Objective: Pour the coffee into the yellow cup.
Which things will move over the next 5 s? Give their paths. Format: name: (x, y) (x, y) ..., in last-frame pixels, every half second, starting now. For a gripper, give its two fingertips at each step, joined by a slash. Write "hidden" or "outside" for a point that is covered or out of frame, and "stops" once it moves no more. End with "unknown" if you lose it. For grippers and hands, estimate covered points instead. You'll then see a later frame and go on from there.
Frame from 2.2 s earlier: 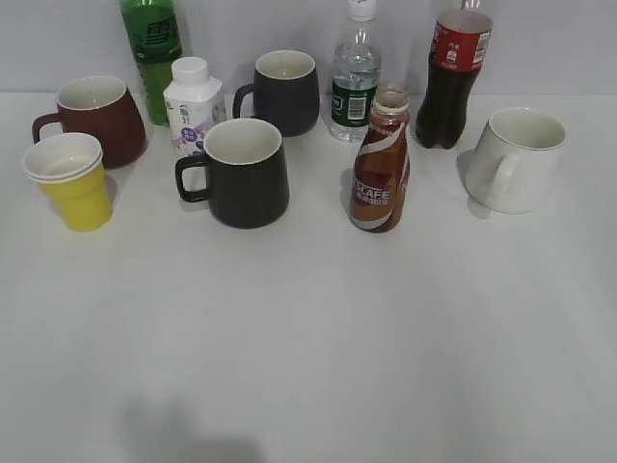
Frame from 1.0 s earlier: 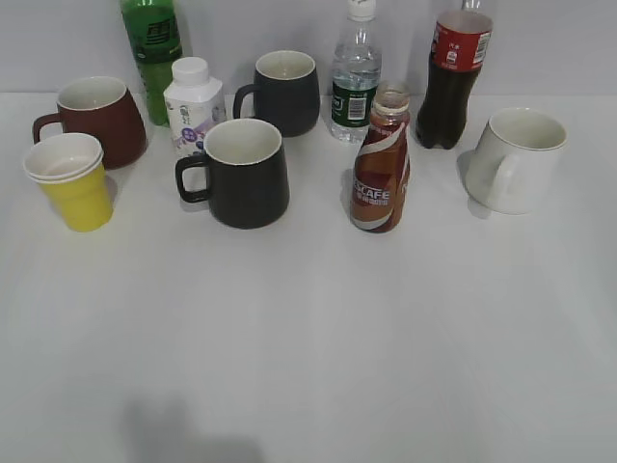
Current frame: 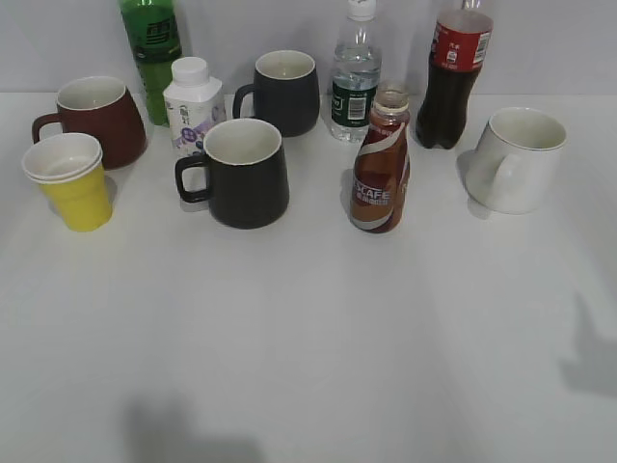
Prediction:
yellow paper cup: (70, 181) (70, 181) (70, 181) (70, 181) (71, 181) (71, 179) (66, 171) (59, 181) (105, 208) (193, 241) (227, 248)
brown Nescafe coffee bottle: (381, 162) (381, 162) (381, 162) (381, 162) (381, 162) (381, 162) (381, 162) (381, 162) (381, 161) (384, 154) (382, 145)
robot's left gripper: outside outside outside outside/(8, 205) (18, 192)/(73, 201) (65, 174)/(113, 185) (77, 162)/(107, 169) (63, 178)/(95, 187) (126, 197)/(150, 216) (216, 222)/(237, 249) (243, 237)/(262, 263)
robot's right gripper: outside outside (572, 117)/outside (535, 100)/(600, 92) (535, 99)/(600, 91) (532, 102)/(597, 93) (479, 124)/(538, 101) (402, 185)/(446, 156) (371, 201)/(409, 178) (352, 183)/(386, 163) (350, 185)/(378, 164)

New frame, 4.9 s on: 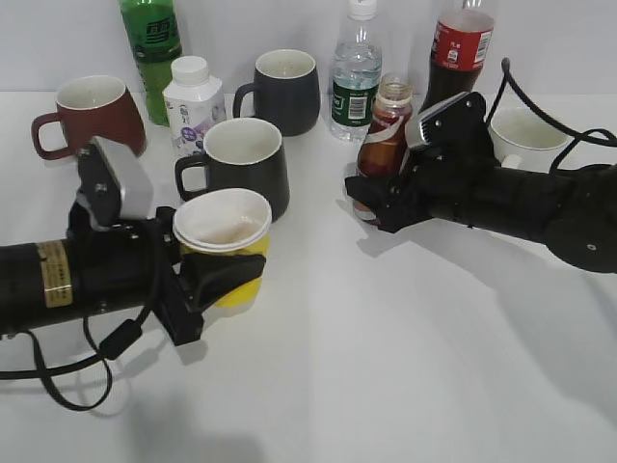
yellow paper cup: (226, 247) (234, 250) (250, 246) (300, 234) (308, 226) (319, 228) (330, 232) (331, 236) (330, 243) (331, 248) (334, 252)
brown Nescafe coffee bottle: (383, 151) (376, 120) (358, 112) (363, 110) (366, 113) (367, 115) (368, 118) stops
robot's left gripper: (240, 237)/(259, 262) (250, 241)/(267, 268) (267, 232)/(283, 261) (317, 223)/(333, 256) (322, 216)/(338, 249) (337, 219)/(354, 251) (340, 223)/(357, 256) (343, 229)/(359, 262) (340, 236)/(356, 269) (346, 242)/(360, 278) (347, 242)/(361, 278)
robot's right gripper: (350, 186)/(379, 166) (349, 154)/(376, 119) (335, 154)/(349, 107) (340, 136)/(348, 82) (345, 133)/(347, 79) (347, 133)/(346, 80) (350, 129)/(347, 77) (351, 126)/(348, 74) stops

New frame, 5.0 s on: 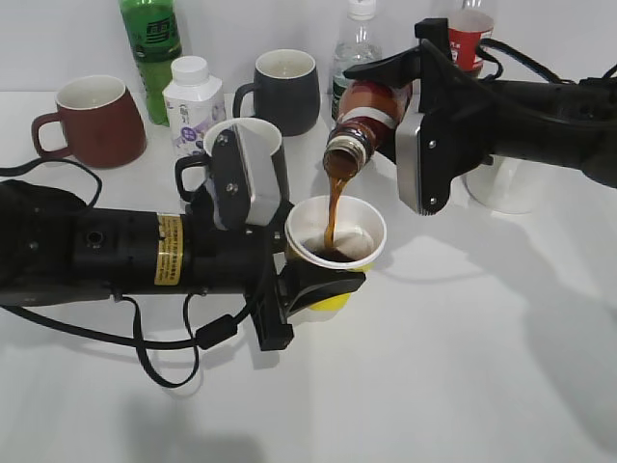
yellow paper cup: (334, 252) (334, 252) (334, 252) (334, 252) (334, 252) (334, 251) (333, 244) (321, 231) (279, 203) (185, 150) (101, 121)
brown Nescafe coffee bottle: (370, 120) (370, 121) (370, 123) (370, 124) (370, 125) (370, 125) (370, 115) (373, 97) (385, 55) (396, 50) (399, 56)
robot's left gripper: (347, 242)/(361, 278) (347, 243)/(360, 279) (347, 242)/(361, 279) (347, 242)/(361, 278) (347, 242)/(361, 278) (347, 242)/(361, 278) (347, 242)/(361, 278) (342, 224)/(358, 259) (298, 195)/(318, 227) (200, 140)/(227, 167) (112, 116)/(144, 131)
robot's right gripper: (355, 127)/(349, 76) (355, 127)/(349, 77) (356, 127)/(349, 77) (356, 126)/(349, 77) (356, 126)/(348, 77) (357, 124)/(348, 76) (354, 126)/(351, 74) (345, 133)/(356, 80) (352, 96)/(381, 57) (360, 81)/(395, 53) (364, 87)/(399, 60)

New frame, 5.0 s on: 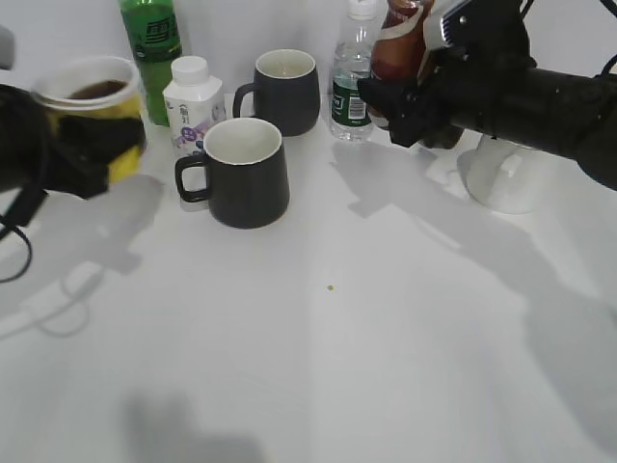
yellow paper cup: (94, 119) (73, 134) (102, 168) (110, 180) stops
brown Nescafe coffee bottle: (399, 57) (402, 61) (404, 60) (404, 60) (404, 61) (397, 74) (379, 113) (368, 142) stops
robot's left gripper: (103, 114)/(136, 128) (88, 128)/(119, 138) (116, 162)/(143, 172) (118, 171)/(147, 182) (116, 178)/(154, 192) (114, 177)/(156, 193) (106, 195)/(149, 209) (101, 204)/(145, 218) (76, 224)/(123, 236) (65, 227)/(113, 239) (41, 238)/(91, 239)
robot's right gripper: (364, 88)/(399, 61) (369, 92)/(403, 66) (369, 92)/(404, 66) (369, 92)/(404, 66) (370, 93)/(404, 67) (365, 104)/(399, 78) (348, 153)/(377, 130) (337, 175)/(363, 152) (335, 177)/(365, 151) (340, 194)/(375, 168) (365, 211)/(402, 190)

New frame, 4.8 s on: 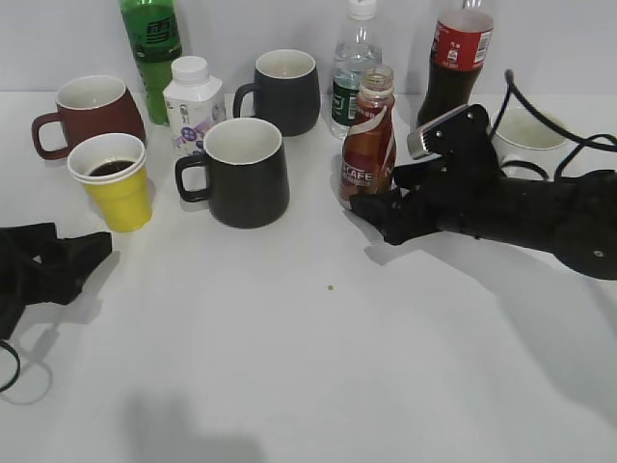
robot's left gripper: (56, 233)/(105, 240) (16, 234)/(66, 229) outside outside outside stops
robot's right gripper: (354, 203)/(391, 180) (369, 212)/(406, 192) (390, 219)/(430, 203) (413, 162)/(459, 146) (582, 25)/outside outside outside outside stops

